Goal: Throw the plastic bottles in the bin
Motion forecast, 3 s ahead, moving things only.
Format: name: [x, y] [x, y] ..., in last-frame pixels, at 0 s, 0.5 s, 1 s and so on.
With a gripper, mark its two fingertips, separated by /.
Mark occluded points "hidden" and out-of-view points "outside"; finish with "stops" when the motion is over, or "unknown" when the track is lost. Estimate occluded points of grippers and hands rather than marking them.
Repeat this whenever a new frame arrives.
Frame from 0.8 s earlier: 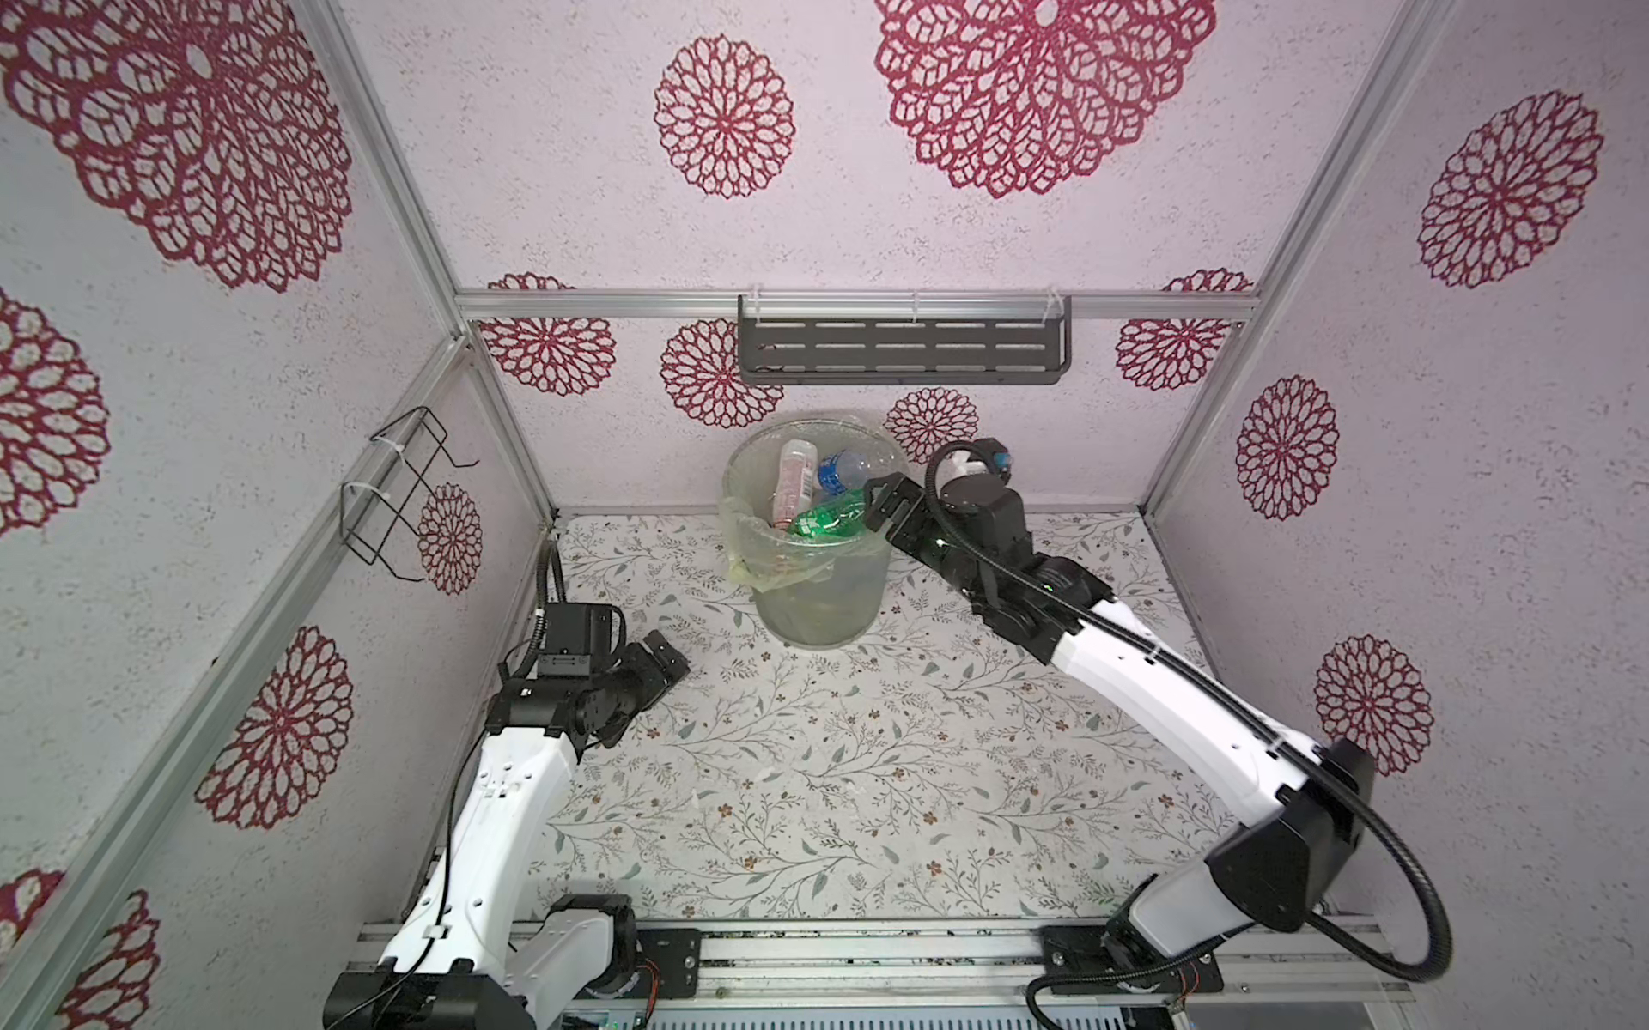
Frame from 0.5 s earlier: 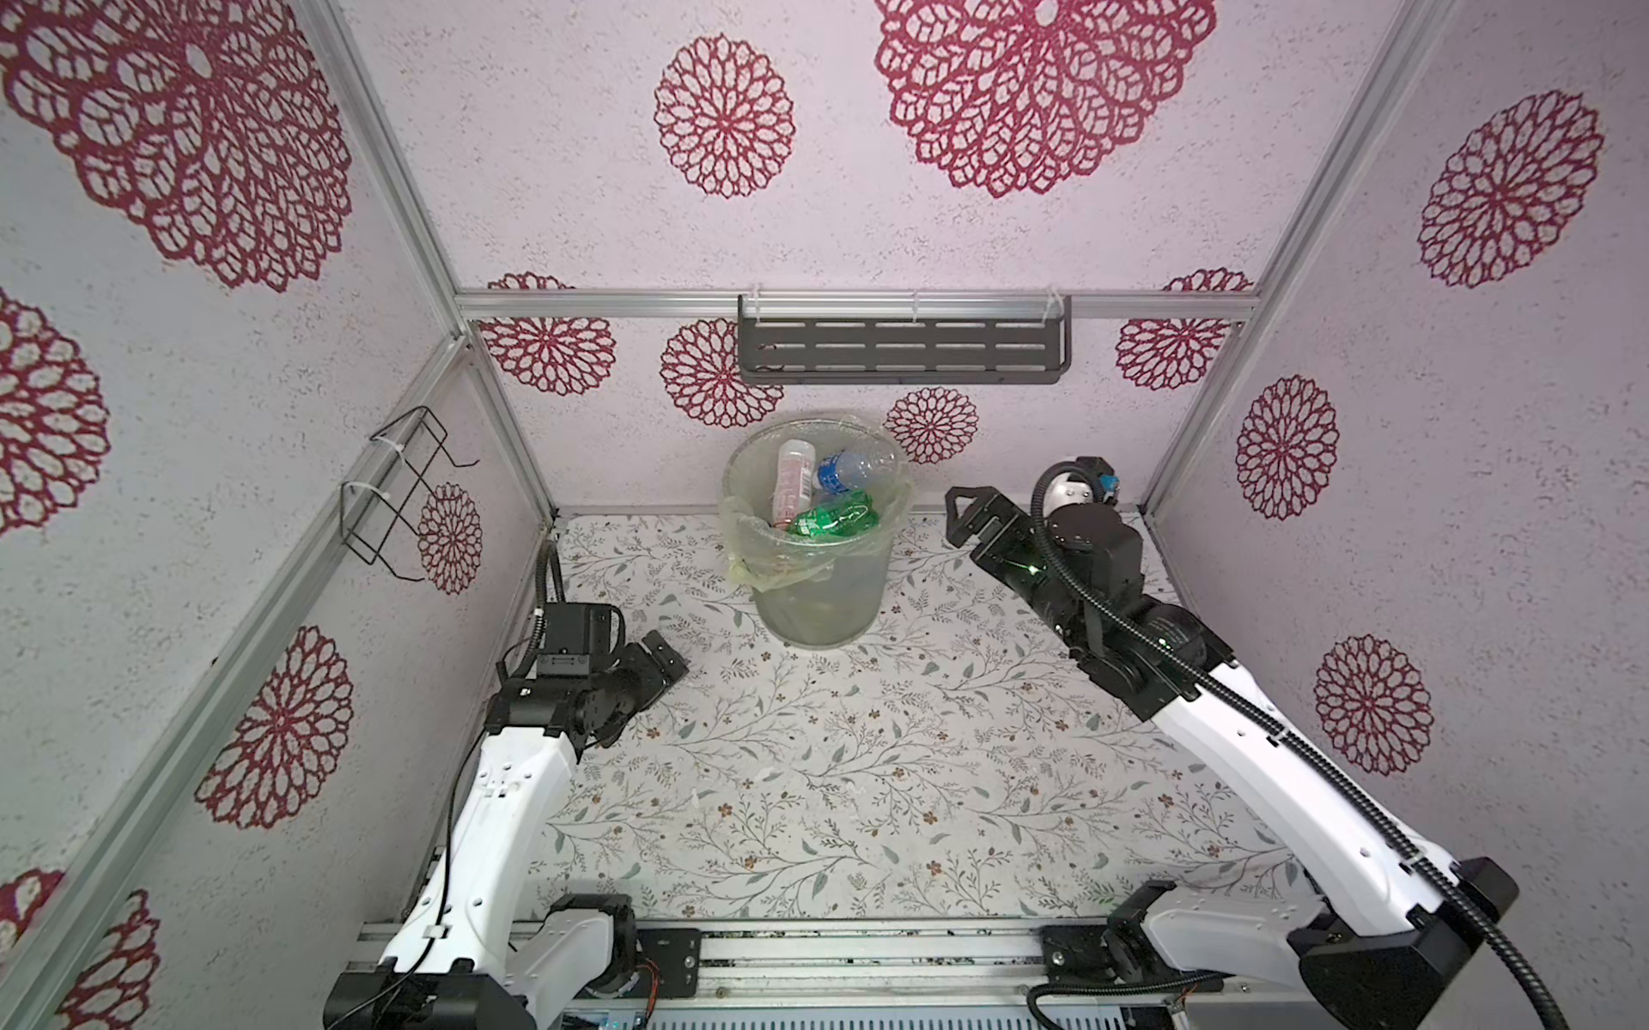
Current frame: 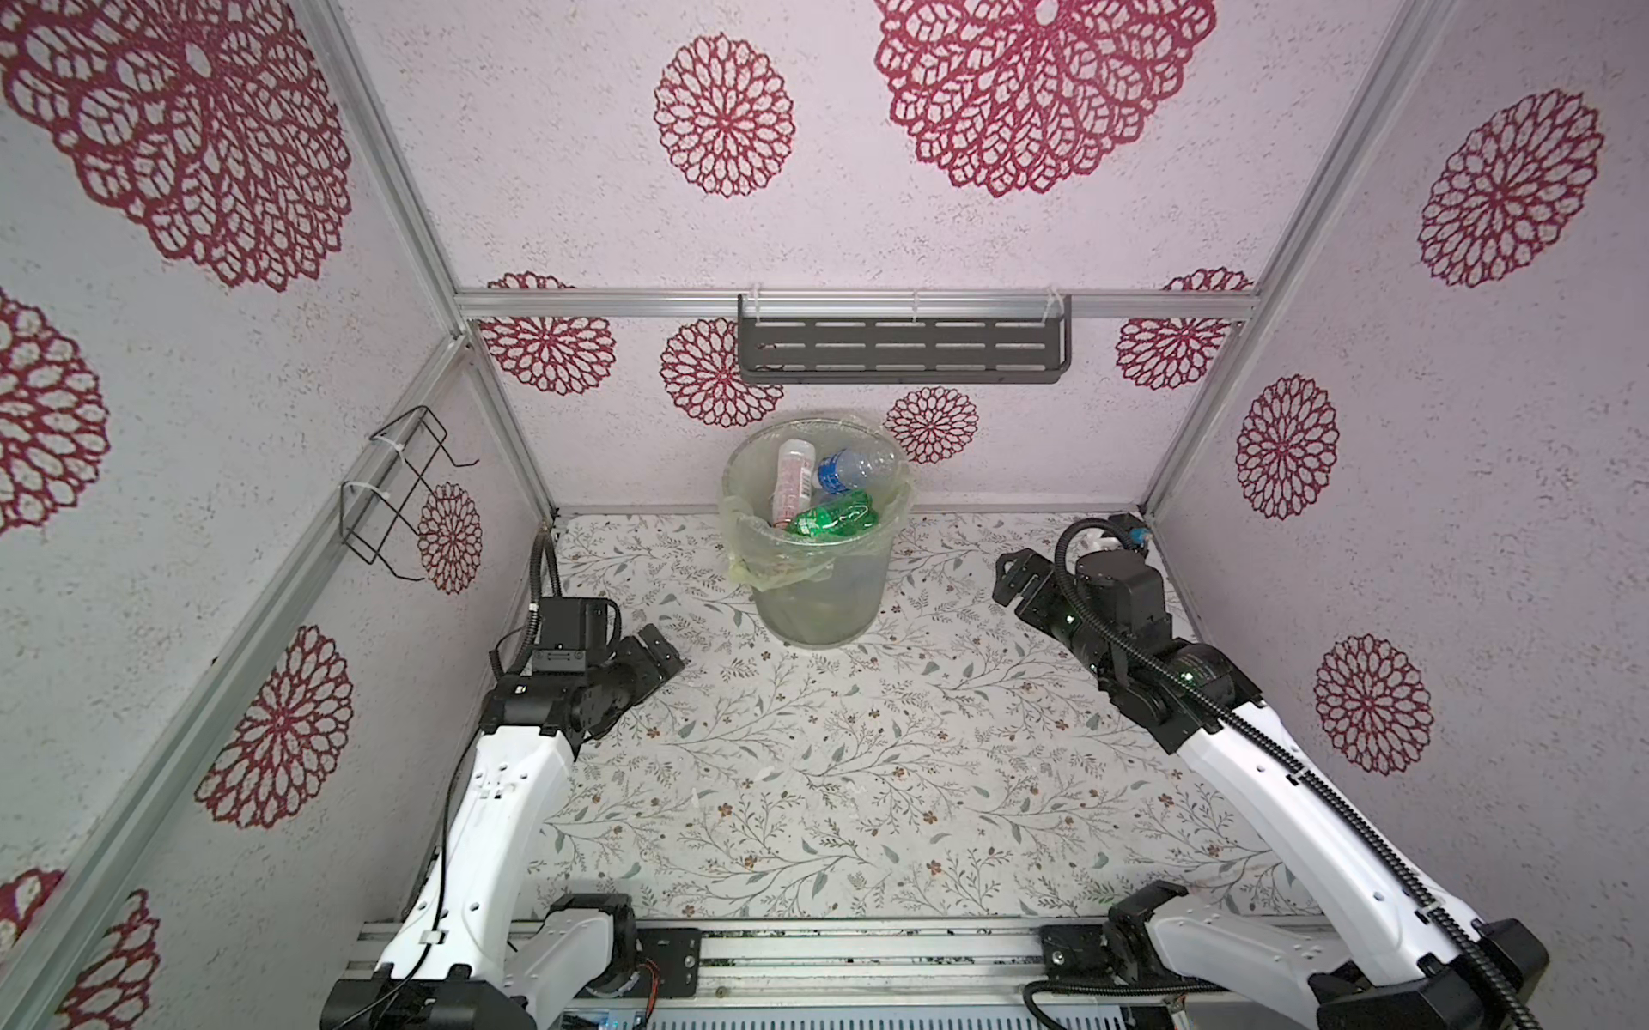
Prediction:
robot's left gripper: [622, 699]/[676, 653] [590, 681]/[648, 637] [553, 664]/[618, 628] [554, 678]/[619, 651] [541, 681]/[605, 654] [554, 638]/[617, 617] [557, 644]/[621, 624]
robot's right gripper: [1002, 560]/[1061, 595] [1039, 616]/[1104, 646] [1087, 655]/[1152, 689] [1099, 666]/[1165, 699] [1106, 686]/[1174, 718] [1096, 673]/[1165, 696] [1081, 646]/[1149, 664]

